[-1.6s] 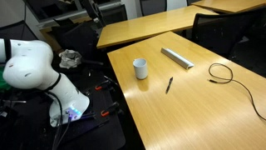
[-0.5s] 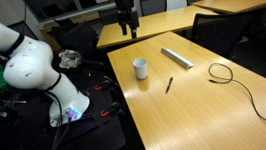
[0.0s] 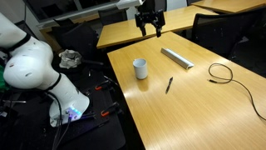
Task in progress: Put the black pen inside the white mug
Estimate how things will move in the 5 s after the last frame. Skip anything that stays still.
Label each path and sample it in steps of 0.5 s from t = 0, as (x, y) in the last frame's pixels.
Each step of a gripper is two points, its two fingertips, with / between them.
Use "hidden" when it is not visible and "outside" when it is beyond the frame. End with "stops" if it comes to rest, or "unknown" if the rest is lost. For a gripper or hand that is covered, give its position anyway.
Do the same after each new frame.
gripper: (159, 36)/(145, 35) (159, 36)/(146, 35) (164, 42)/(149, 41) (168, 60)/(154, 57) (169, 63)/(155, 60) (171, 74)/(157, 70) (175, 83)/(162, 79) (175, 82)/(165, 79) (175, 82)/(166, 79) (172, 82)/(170, 81) (172, 81)/(171, 81)

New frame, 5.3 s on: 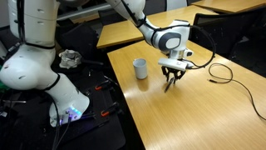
black pen: (169, 85) (169, 85) (169, 85) (168, 84) (164, 70) (154, 56) (146, 52) (142, 54) (138, 56) (138, 61) (139, 66)
gripper: (174, 83)/(168, 81) (174, 83)/(168, 81) (174, 83)/(169, 81) (173, 82)/(170, 81) (167, 68)/(164, 67) (155, 52)/(153, 52) (146, 47)/(144, 47) (138, 47)/(137, 47) (136, 50)/(135, 50) (135, 54)/(133, 54) (141, 54)/(134, 55)

